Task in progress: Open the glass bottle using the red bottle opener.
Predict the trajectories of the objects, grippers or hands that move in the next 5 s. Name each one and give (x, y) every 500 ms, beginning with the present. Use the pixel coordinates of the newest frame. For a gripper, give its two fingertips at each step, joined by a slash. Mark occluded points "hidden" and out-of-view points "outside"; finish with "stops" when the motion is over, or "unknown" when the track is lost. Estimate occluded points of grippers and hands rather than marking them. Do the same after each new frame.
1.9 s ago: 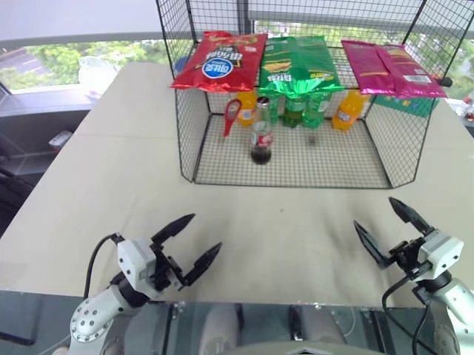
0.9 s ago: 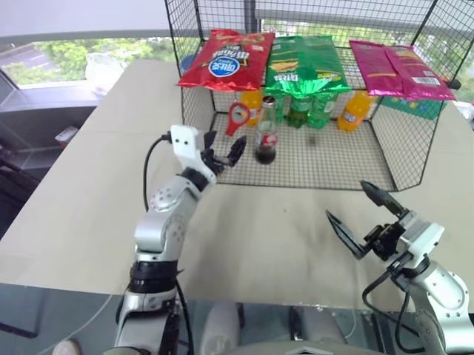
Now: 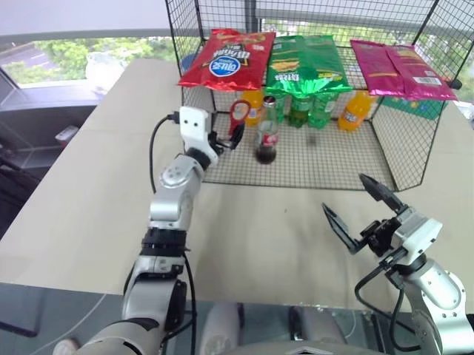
red bottle opener: (238, 116) (237, 115) (240, 115) (241, 128) (258, 129) (266, 141) (265, 149) (268, 164) stops
left gripper: (211, 116)/(244, 122) (233, 119)/(237, 121) (235, 118)/(239, 122) (236, 132)/(240, 135) (252, 137)/(256, 139) (259, 148)/(263, 150) (254, 152)/(264, 165) (257, 141)/(264, 160) (263, 148)/(267, 155) stops
right gripper: (322, 203)/(359, 174) (323, 203)/(361, 175) (322, 204)/(358, 177) (310, 204)/(338, 177) (278, 195)/(292, 171) (265, 178)/(272, 166) (262, 181)/(268, 174) (267, 193)/(272, 186) (268, 198)/(273, 190) (263, 194)/(268, 185) (257, 187)/(262, 179)

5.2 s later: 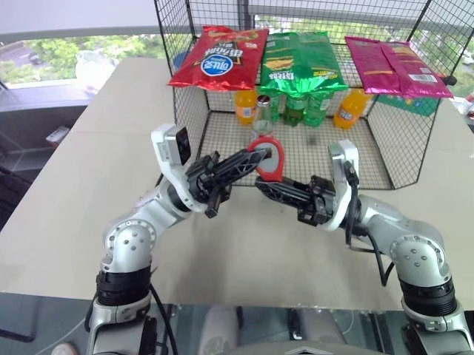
red bottle opener: (268, 166) (287, 180) (302, 174) (302, 170) (305, 169) (339, 189) (337, 190) (334, 186) (316, 181) (299, 180) (292, 182)
glass cola bottle: (262, 132) (264, 131) (267, 131) (270, 133) (271, 145) (281, 188) (280, 196) (279, 201) (279, 204) (279, 205) (273, 207)
red metal bottle cap: (264, 99) (267, 98) (270, 97) (271, 99) (267, 110) (278, 151) (282, 164) (284, 173) (285, 178) (284, 178) (277, 180)
left gripper: (264, 149)/(269, 152) (242, 140)/(258, 159) (246, 132)/(273, 148) (259, 124)/(283, 139) (267, 133)/(285, 150) (276, 175)/(294, 197) (282, 175)/(297, 203) (286, 171)/(299, 204) (289, 175)/(298, 197) (289, 175)/(296, 195) (281, 177)/(288, 197)
right gripper: (255, 184)/(260, 177) (276, 193)/(281, 187) (290, 187)/(295, 182) (289, 184)/(295, 179) (293, 183)/(298, 177) (327, 200)/(332, 195) (325, 200)/(330, 196) (321, 196)/(327, 192) (307, 189)/(311, 182) (300, 186)/(300, 172) (294, 184)/(293, 170)

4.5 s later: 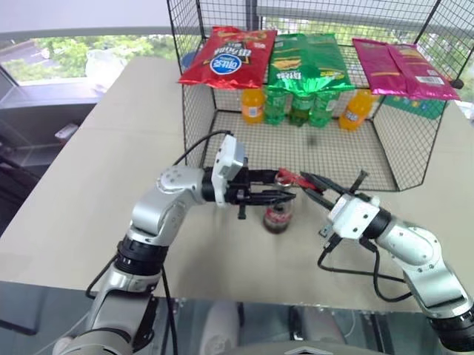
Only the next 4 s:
red bottle opener: (299, 180) (292, 182) (284, 184) (314, 144) (329, 185) (316, 188) (307, 197) (328, 204) (333, 210)
glass cola bottle: (279, 205) (273, 207) (267, 210) (268, 211) (270, 211) (271, 211) stops
red metal bottle cap: (284, 178) (277, 180) (271, 183) (268, 187) (269, 188) (270, 186) hidden hidden hidden
left gripper: (289, 175)/(296, 195) (281, 177)/(288, 197) (274, 180)/(281, 200) (276, 182)/(282, 201) (280, 184)/(284, 203) (279, 183)/(285, 202) (279, 182)/(286, 202) (281, 182)/(288, 200) (278, 178)/(286, 206)
right gripper: (300, 186)/(300, 172) (294, 184)/(293, 170) (288, 182)/(287, 167) (318, 138)/(319, 127) (327, 188)/(333, 182) (316, 191)/(318, 180) (309, 201)/(309, 188) (323, 212)/(330, 208) (310, 219)/(347, 207)

